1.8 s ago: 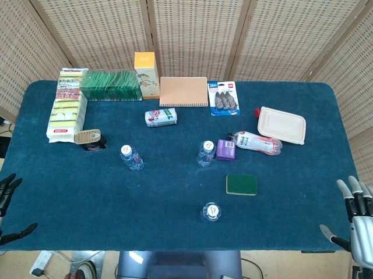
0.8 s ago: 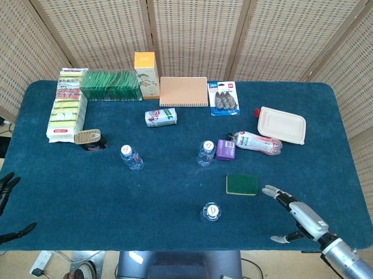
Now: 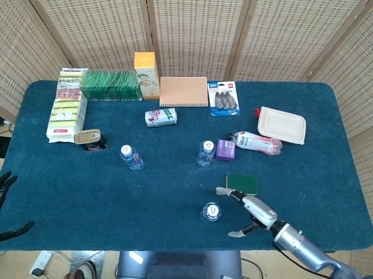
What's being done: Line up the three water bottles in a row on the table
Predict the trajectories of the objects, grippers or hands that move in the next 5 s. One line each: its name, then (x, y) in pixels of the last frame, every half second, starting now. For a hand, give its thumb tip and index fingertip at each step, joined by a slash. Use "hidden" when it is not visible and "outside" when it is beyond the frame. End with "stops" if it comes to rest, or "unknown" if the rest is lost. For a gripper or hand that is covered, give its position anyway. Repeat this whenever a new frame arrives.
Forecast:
clear water bottle with white cap: (210, 213) (210, 217) (198, 217) (171, 203) (157, 187) (161, 179) stops
right robot hand: (228, 234)/(216, 192) (215, 229)/(205, 202) (200, 226)/(197, 209) (173, 211)/(171, 196) (157, 195)/(157, 179) (160, 187)/(160, 168) (167, 189)/(161, 157) (191, 181)/(188, 136) (218, 163)/(219, 120) (216, 161)/(218, 123) (202, 163)/(202, 134)

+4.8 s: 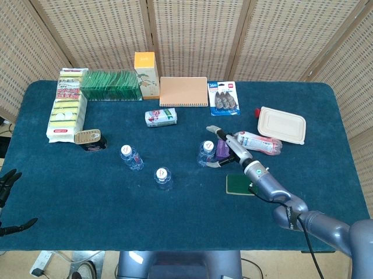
clear water bottle with white cap: (206, 154) (206, 155) (209, 162) (213, 178) (203, 183) (192, 179) (190, 179) (192, 180) stops
left robot hand: (37, 219)/(22, 173) (38, 218)/(23, 173) (38, 220)/(23, 174) (40, 224)/(25, 177) (39, 226)/(25, 179) (39, 226)/(26, 179) (39, 226)/(26, 178) (38, 226)/(25, 179) (37, 226)/(23, 179) (43, 219)/(30, 172) (60, 202)/(51, 158)
right robot hand: (206, 164)/(207, 128) (196, 161)/(196, 142) (196, 164)/(200, 153) (200, 186)/(203, 173) (192, 192)/(194, 178) (182, 188)/(184, 174) (180, 187)/(180, 173) (179, 188)/(177, 170) (188, 189)/(183, 157) (221, 193)/(218, 149) (281, 193)/(284, 151)

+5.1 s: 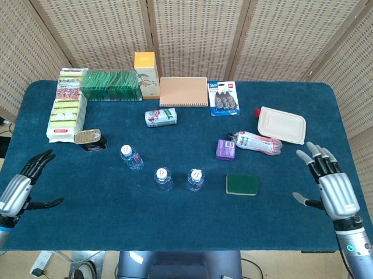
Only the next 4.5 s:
clear water bottle with white cap: (132, 158) (132, 158) (132, 158) (132, 157) (132, 158) (130, 170) (132, 177) (138, 178) stops
left robot hand: (64, 199)/(55, 155) (89, 188)/(86, 145) (115, 177)/(110, 136) (133, 170)/(130, 138) (136, 165)/(134, 147) (134, 177)/(135, 160) (136, 184)/(138, 168) (141, 186)/(145, 166) (139, 188)/(142, 159) (134, 189)/(135, 153)
right robot hand: (293, 194)/(297, 152) (312, 211)/(325, 170) (309, 212)/(321, 171) (310, 212)/(323, 170) (311, 211)/(324, 169) (308, 212)/(320, 170) stops

